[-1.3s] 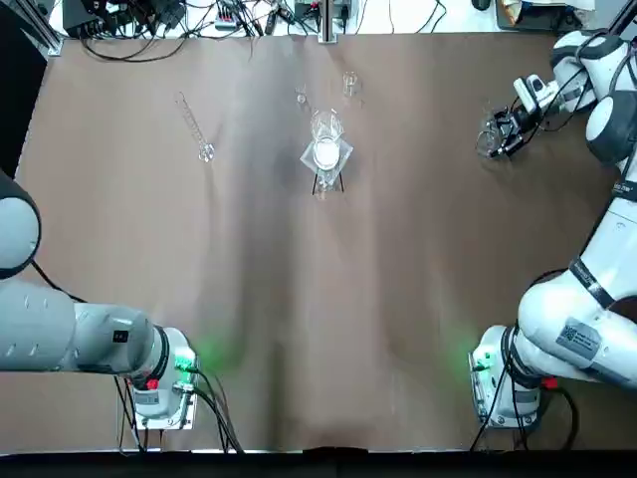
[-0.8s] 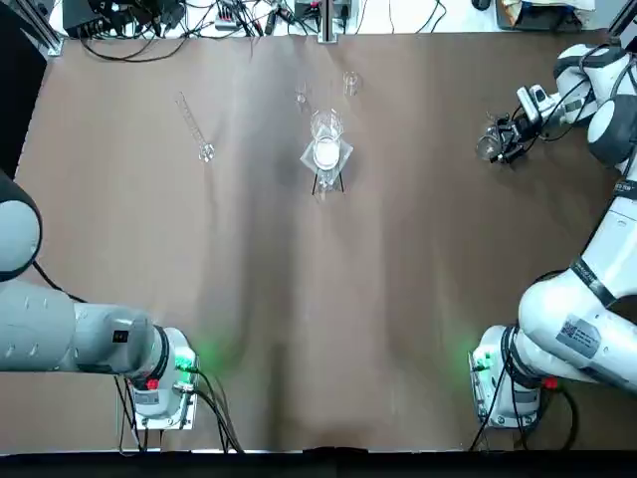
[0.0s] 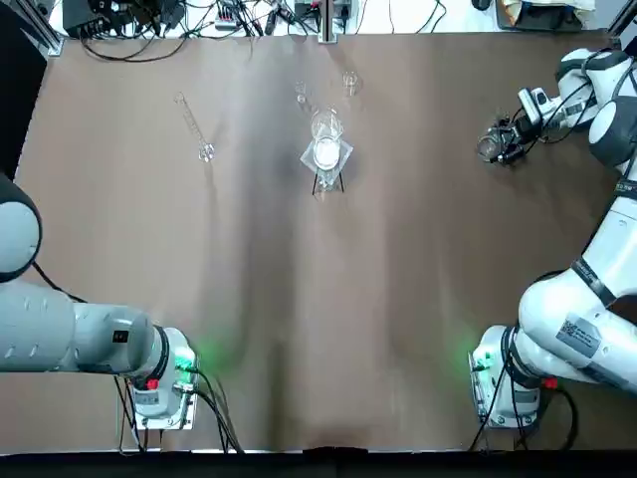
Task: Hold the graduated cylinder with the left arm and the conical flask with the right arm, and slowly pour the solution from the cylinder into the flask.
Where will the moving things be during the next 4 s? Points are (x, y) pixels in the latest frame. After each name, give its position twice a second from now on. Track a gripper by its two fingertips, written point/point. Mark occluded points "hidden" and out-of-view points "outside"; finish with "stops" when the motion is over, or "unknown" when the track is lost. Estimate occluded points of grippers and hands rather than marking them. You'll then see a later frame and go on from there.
right gripper: (487, 133)/(493, 161) (488, 133)/(494, 161) (504, 136)/(510, 161) (514, 124)/(520, 146) (515, 97)/(519, 113) (509, 62)/(511, 72) (503, 37)/(506, 43) (506, 21)/(510, 26) outside

